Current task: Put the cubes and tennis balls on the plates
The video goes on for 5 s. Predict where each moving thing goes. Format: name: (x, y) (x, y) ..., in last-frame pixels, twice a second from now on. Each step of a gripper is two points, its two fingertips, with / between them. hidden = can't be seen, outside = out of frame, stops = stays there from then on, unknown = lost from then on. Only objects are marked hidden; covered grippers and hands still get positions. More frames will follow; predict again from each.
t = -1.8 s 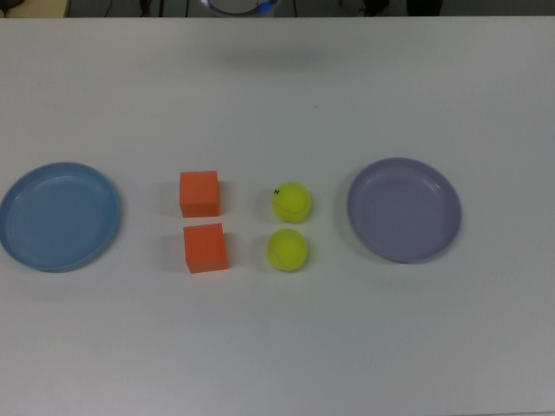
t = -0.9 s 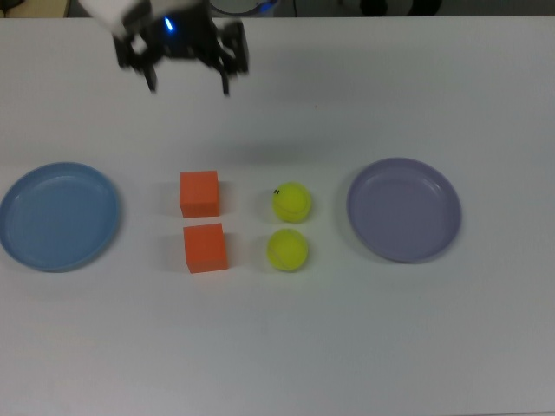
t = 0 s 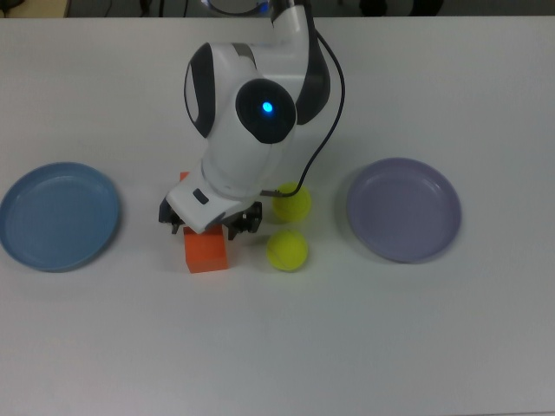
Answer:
orange cube: (206, 248) (206, 251) (104, 235) (53, 220) (53, 215) stops
orange cube: (199, 193) (199, 193) (199, 193) (199, 193) (199, 193) (199, 193) (199, 193) (172, 191) (115, 186) (102, 186) (99, 187)
gripper: (172, 227)/(224, 234) (182, 247)/(218, 251) (86, 226)/(126, 239) (36, 196)/(87, 219) (95, 107)/(154, 126) (165, 137)/(219, 144) (165, 182)/(214, 188) (164, 188)/(199, 194) (84, 168)/(120, 179) (78, 164)/(132, 181) (108, 163)/(166, 176)

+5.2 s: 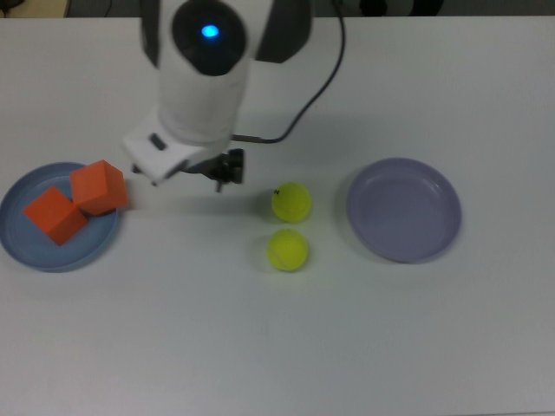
yellow tennis ball: (287, 250) (287, 250) (287, 250) (290, 251) (333, 239) (379, 212) (414, 190) (422, 180) stops
yellow tennis ball: (292, 202) (292, 202) (292, 202) (292, 202) (292, 202) (292, 202) (292, 202) (292, 202) (293, 202) (313, 211) (369, 201)
gripper: (151, 178)/(208, 185) (246, 231)/(299, 226) (257, 249)/(306, 242) (265, 255)/(299, 250) (314, 242)/(349, 235) (350, 217)/(389, 209) (345, 206)/(393, 200) (274, 196)/(321, 195) (269, 200)/(305, 198) (290, 211)/(324, 208) (345, 203)/(376, 197)

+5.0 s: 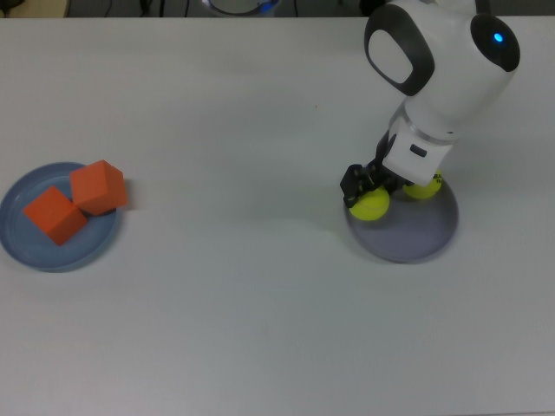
yellow tennis ball: (369, 201) (367, 216) stops
gripper: (345, 203)/(376, 197) (349, 193)/(396, 185) (265, 118)/(324, 121) (179, 60)/(248, 70) (114, 29)/(183, 45) (91, 23)/(159, 41) (102, 17)/(169, 32) outside/(171, 11) outside/(160, 6) outside/(153, 2) outside

